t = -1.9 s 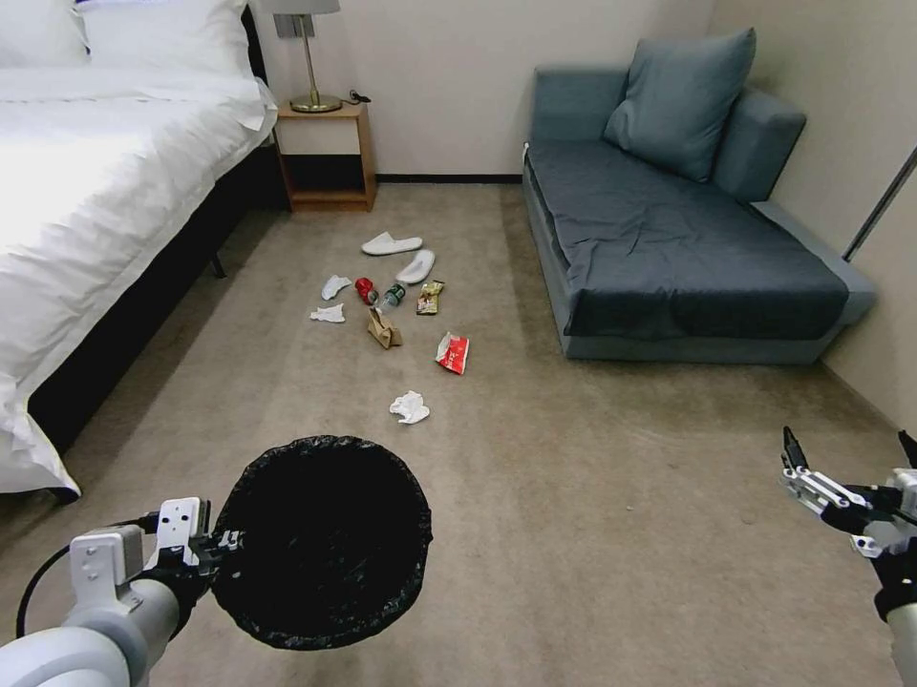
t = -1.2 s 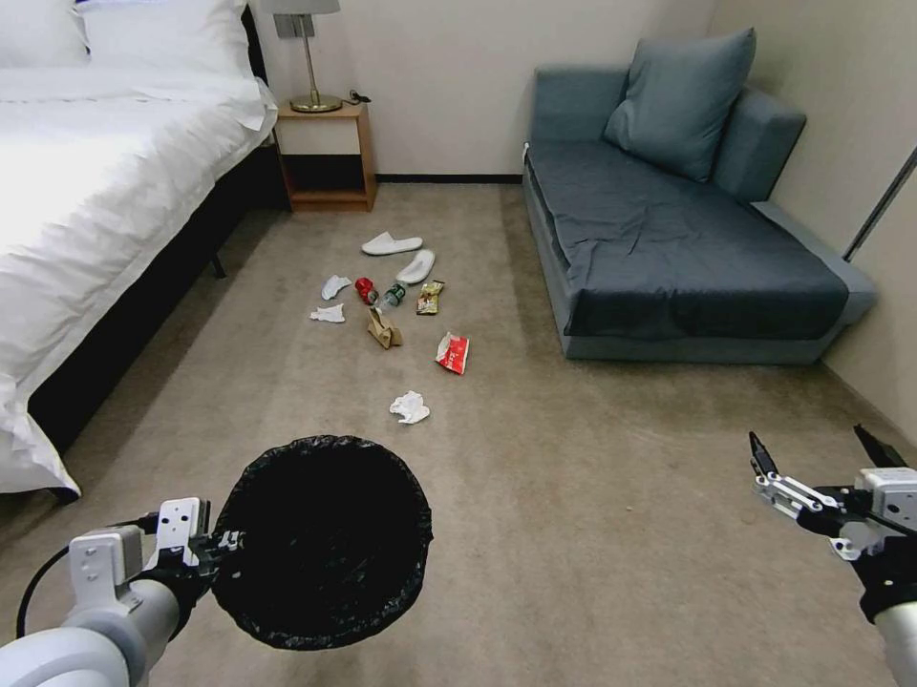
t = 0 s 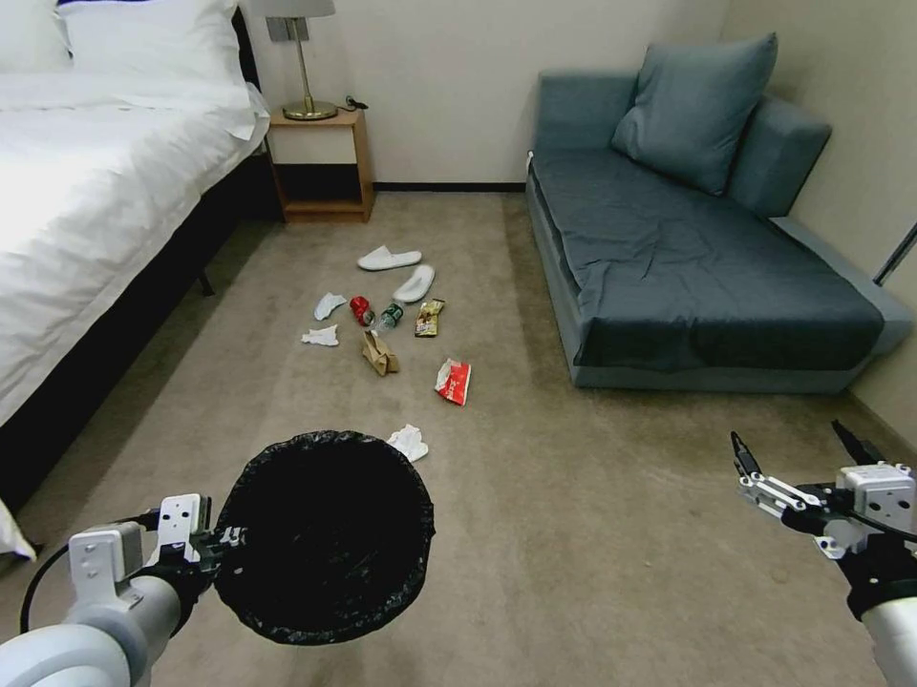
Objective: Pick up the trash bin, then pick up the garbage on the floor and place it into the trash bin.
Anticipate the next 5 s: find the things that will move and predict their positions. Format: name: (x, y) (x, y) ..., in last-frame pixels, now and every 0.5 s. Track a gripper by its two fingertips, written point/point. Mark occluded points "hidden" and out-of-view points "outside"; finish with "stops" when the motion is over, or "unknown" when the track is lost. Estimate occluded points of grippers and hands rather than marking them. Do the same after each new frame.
trash bin with black liner: (324, 537) (323, 538) (322, 538) (321, 526) (320, 507) (318, 488) (313, 461) (297, 430) (278, 409) stops
crumpled white tissue: (407, 444) (406, 469) (414, 496) (426, 511) (435, 517) (445, 524) stops
red and white paper bag: (454, 382) (454, 403) (466, 424) (482, 436) (494, 442) (506, 448) stops
brown paper bag: (380, 355) (377, 372) (386, 389) (400, 397) (412, 400) (424, 403) stops
robot's left gripper: (247, 522)/(249, 522) (246, 524)/(248, 524) (244, 525)/(246, 525) (246, 525)/(248, 524) (243, 509)/(245, 509) (241, 471)/(243, 471) (235, 452)/(237, 452) (214, 413)/(216, 412) (196, 406)/(198, 406) (181, 400)/(183, 399) (189, 405)/(191, 405)
robot's right gripper: (837, 428)/(734, 437) (828, 428)/(727, 438) (830, 428)/(728, 438) (829, 427)/(727, 437) (829, 425)/(728, 435) (735, 425)/(661, 450) (636, 459)/(586, 488) (566, 483)/(524, 505) (507, 497)/(467, 516) (483, 521)/(444, 543) (485, 522)/(447, 543)

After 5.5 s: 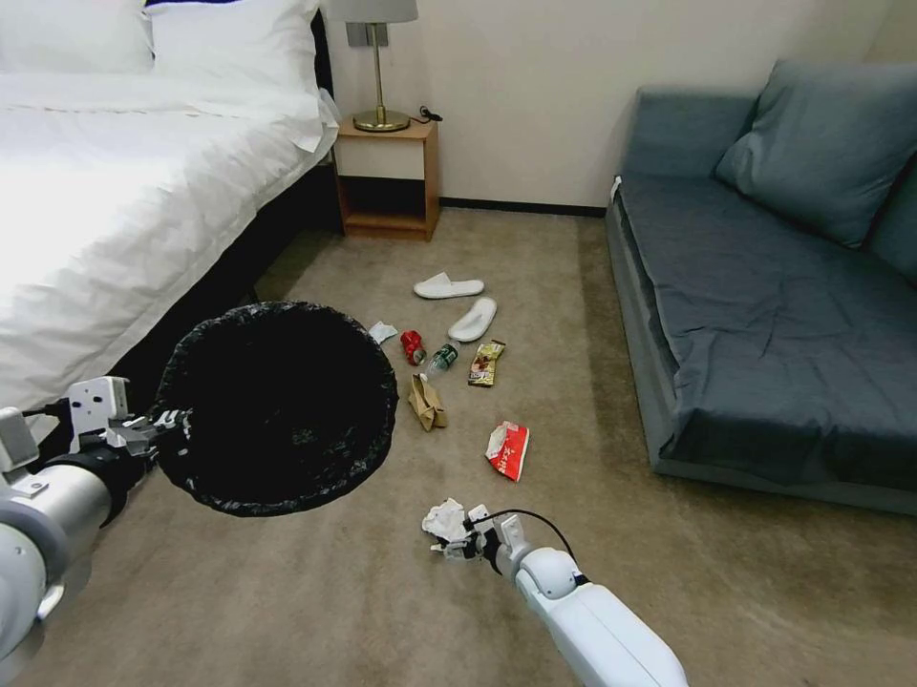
trash bin with black liner: (278, 408) (277, 414) (274, 415) (278, 417) (285, 417) (305, 446) (328, 488) (334, 510) (337, 515) (335, 507) (338, 504)
crumpled white tissue: (447, 525) (446, 525) (444, 524) (452, 523) (477, 505) (529, 407) (512, 323) (380, 358) (351, 421) (347, 425) (378, 545)
robot's left gripper: (194, 406)/(196, 406) (194, 411)/(196, 411) (191, 415)/(193, 414) (193, 415)/(195, 415) (200, 415)/(202, 415) (227, 438)/(229, 438) (251, 474)/(253, 474) (260, 489)/(262, 489) (266, 494)/(268, 494) (264, 488)/(265, 487) (267, 486)/(269, 486)
robot's right gripper: (476, 516)/(439, 539) (466, 522)/(430, 545) (463, 521)/(433, 539) (456, 528)/(446, 534) (471, 513)/(471, 513) (550, 414)/(550, 414) (527, 325)/(527, 325) (391, 359)/(391, 359) (356, 421)/(349, 426) (366, 412)/(323, 441) (373, 406)/(312, 447)

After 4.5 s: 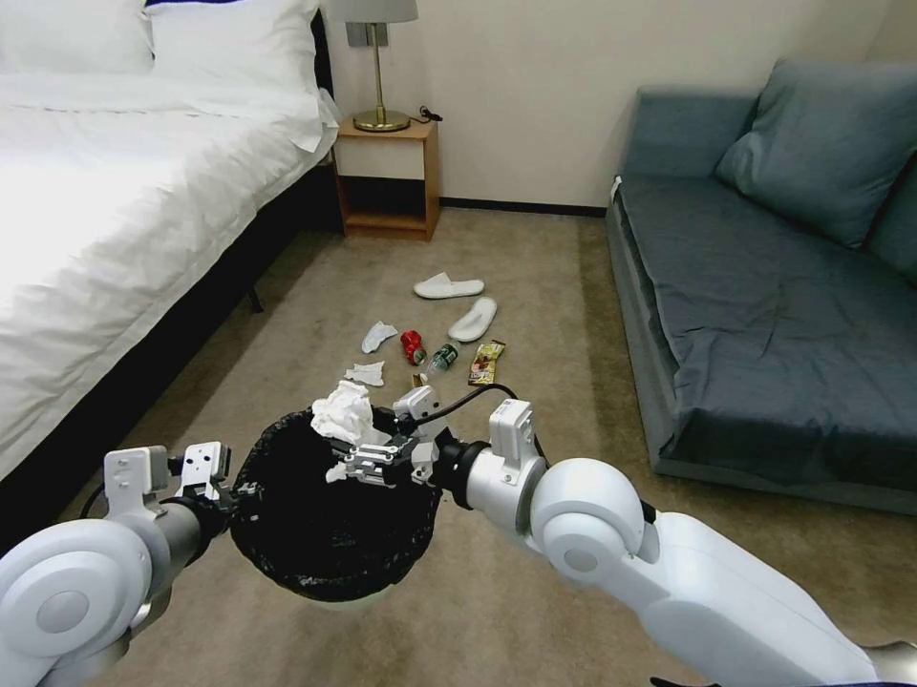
trash bin with black liner: (335, 507) (338, 504) (337, 498) (316, 472) (304, 456) (305, 454) (306, 453) (307, 450) (307, 447) (289, 424) (278, 422)
crumpled white tissue: (347, 425) (378, 545) (377, 544) (352, 518) (337, 501) (339, 498) (340, 495) (342, 492) (342, 488) (330, 467) (318, 465)
red and white paper bag: hidden hidden hidden hidden (509, 458) (512, 479) (514, 501) (517, 531) (521, 567) stops
brown paper bag: (427, 404) (427, 404) (427, 404) (427, 404) (427, 410) (426, 427) (425, 444) (423, 468) (421, 497) stops
robot's left gripper: (264, 488)/(265, 487) (267, 486)/(269, 486) (265, 483)/(266, 483) (257, 472)/(259, 472) (223, 442)/(225, 441) (228, 437)/(230, 437) (232, 440)/(233, 440) (232, 439)/(234, 439) (231, 434)/(233, 434) (211, 413)/(213, 413) (200, 412)/(202, 412)
robot's right gripper: (366, 412)/(323, 441) (373, 406)/(312, 447) (364, 364)/(298, 402) (524, 291)/(466, 300) (653, 387)/(592, 395) (681, 412)/(616, 414) (684, 424)/(619, 425) (677, 429)/(613, 430) (672, 437)/(609, 440) (613, 475)/(561, 474) (554, 516)/(508, 513)

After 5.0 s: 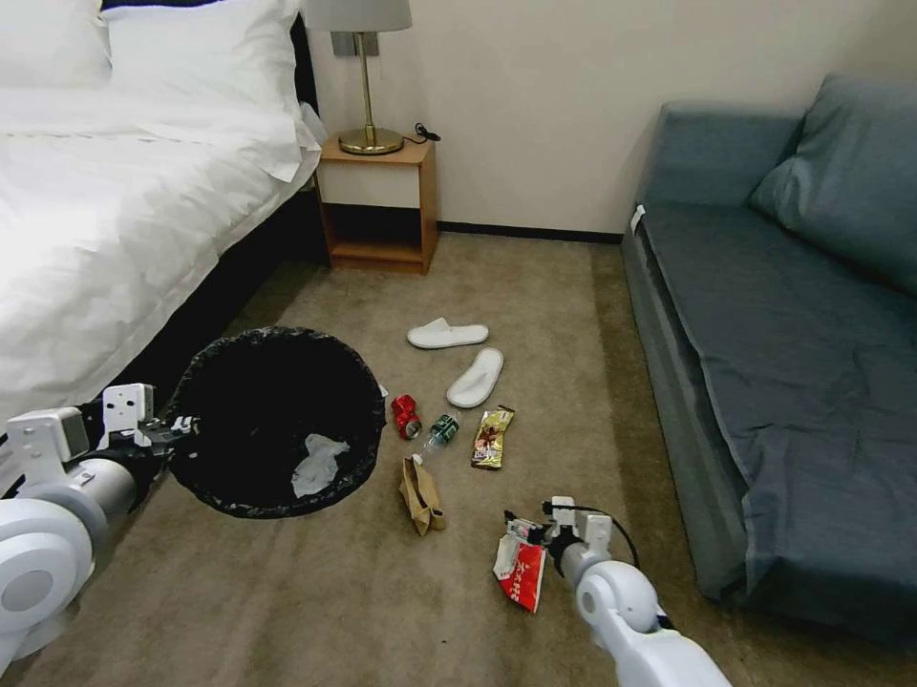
trash bin with black liner: (278, 422) (265, 422) (279, 426) (282, 428) (284, 430) (284, 431) (285, 431) (297, 441) (306, 453) (315, 465) (316, 462)
crumpled white tissue: (318, 465) (308, 465) (321, 471) (324, 471) (326, 471) (322, 472) (325, 472) (334, 481) (342, 495) (350, 508) (347, 508)
red and white paper bag: (521, 567) (520, 567) (519, 571) (519, 571) (517, 577) (521, 583) (537, 557) (586, 464) (483, 411) (380, 359) (365, 408)
robot's left gripper: (200, 412)/(202, 412) (187, 413)/(188, 413) (199, 417)/(201, 417) (205, 418)/(207, 418) (208, 418)/(210, 418) (208, 418)/(210, 418) (209, 419)/(211, 419) (224, 425)/(225, 425) (240, 439)/(241, 439) (247, 446)/(249, 446) (252, 446)/(253, 446)
robot's right gripper: (554, 516)/(508, 513) (526, 530)/(483, 524) (542, 527)/(498, 519) (537, 532)/(510, 527) (518, 565)/(501, 564) (524, 570)/(513, 568) (533, 541)/(533, 541) (580, 443)/(580, 443) (506, 351)/(506, 351) (373, 350)/(373, 350) (324, 411)/(323, 411)

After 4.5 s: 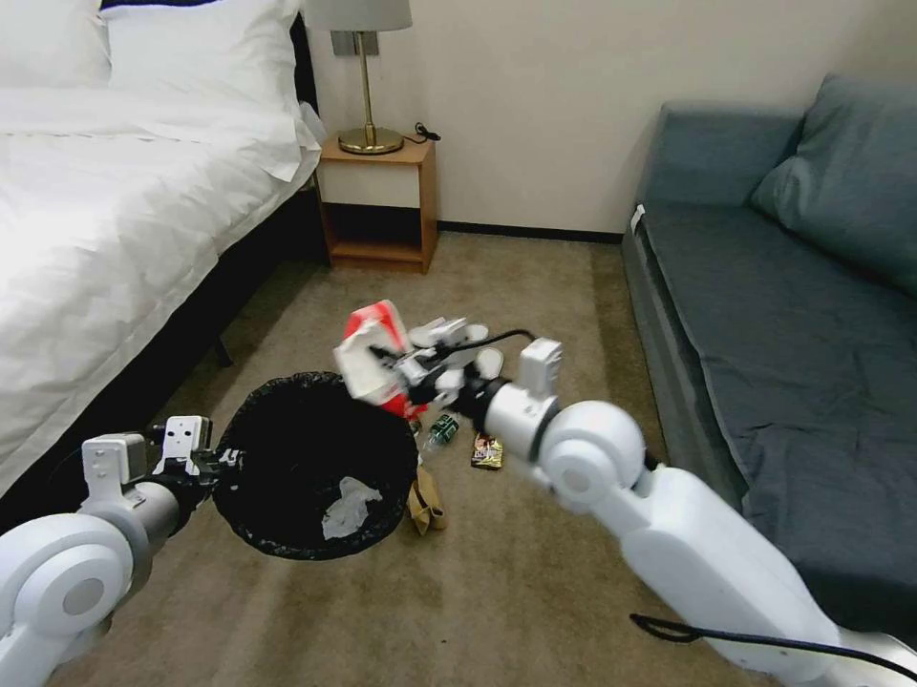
trash bin with black liner: (315, 465) (316, 462) (317, 459) (315, 455) (299, 448) (288, 436) (290, 433) stops
crumpled white tissue: (350, 508) (347, 508) (343, 508) (338, 506) (321, 497) (310, 486) (313, 483) stops
red and white paper bag: (380, 359) (365, 408) (351, 456) (336, 494) (319, 487) (310, 477) (313, 475) stops
brown paper bag: (421, 497) (421, 497) (421, 497) (421, 497) (421, 497) (421, 497) (421, 499) (420, 517) (419, 552) (420, 574) (420, 577)
robot's left gripper: (247, 446)/(249, 446) (252, 446)/(253, 446) (249, 439)/(251, 439) (249, 440)/(251, 440) (229, 432)/(230, 432) (213, 422)/(214, 421) (220, 421)/(221, 421) (217, 420)/(219, 420) stops
robot's right gripper: (373, 350)/(373, 350) (324, 411)/(323, 411) (326, 416)/(296, 435) (341, 377)/(278, 415) (504, 290)/(447, 312) (643, 376)/(583, 388) (674, 421)/(610, 427) (670, 427)/(605, 434) (658, 432)/(594, 440) (621, 444)/(564, 457) (522, 510)/(478, 535)

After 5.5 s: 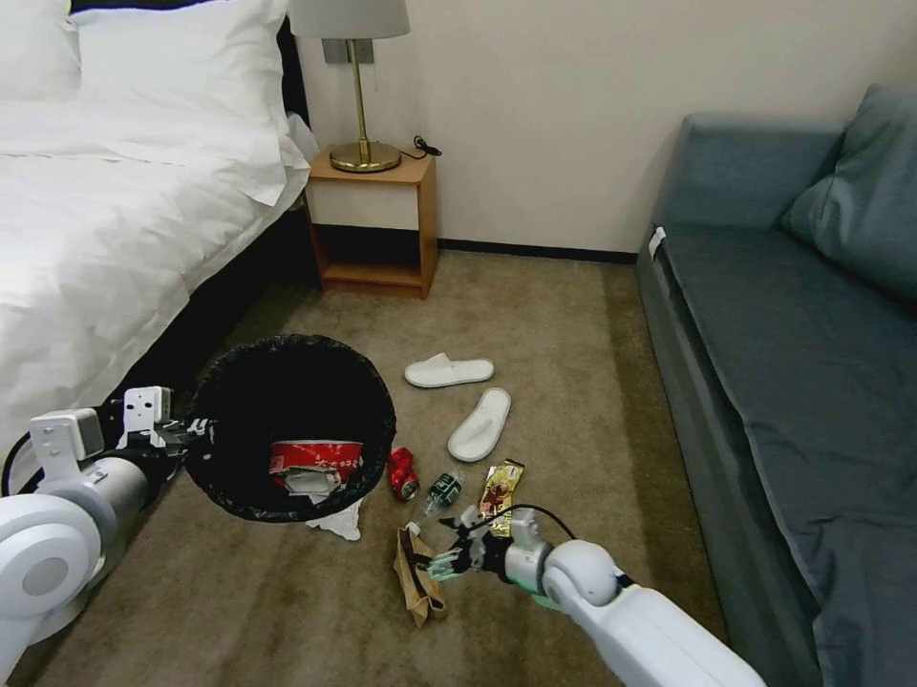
trash bin with black liner: (291, 428) (298, 431) (298, 432) (297, 433) (298, 435) (297, 437) (300, 443) (319, 460) (326, 465) stops
crumpled white tissue: (315, 478) (322, 481) (322, 482) (320, 483) (322, 485) (320, 487) (322, 493) (341, 511) (347, 516) stops
red and white paper bag: (317, 469) (322, 472) (324, 474) (322, 475) (322, 476) (320, 477) (322, 485) (341, 501) (347, 507) stops
brown paper bag: (420, 577) (420, 577) (420, 574) (422, 569) (432, 553) (485, 456) (541, 362) (447, 319) (365, 366) (321, 427) (335, 484)
robot's left gripper: (218, 415)/(220, 414) (226, 418)/(227, 418) (227, 420)/(229, 420) (225, 421)/(227, 421) (227, 422)/(229, 422) (226, 422)/(228, 422) (227, 428)/(229, 428) (252, 444)/(253, 444) (258, 450)/(260, 450) stops
robot's right gripper: (441, 523)/(408, 557) (429, 561)/(399, 600) (439, 573)/(410, 606) (436, 575)/(420, 591) (438, 568)/(434, 572) (489, 462)/(486, 464) (574, 363)/(569, 364) (442, 342)/(438, 345) (357, 395)/(352, 399) (348, 398)/(316, 430) (354, 376)/(300, 425)

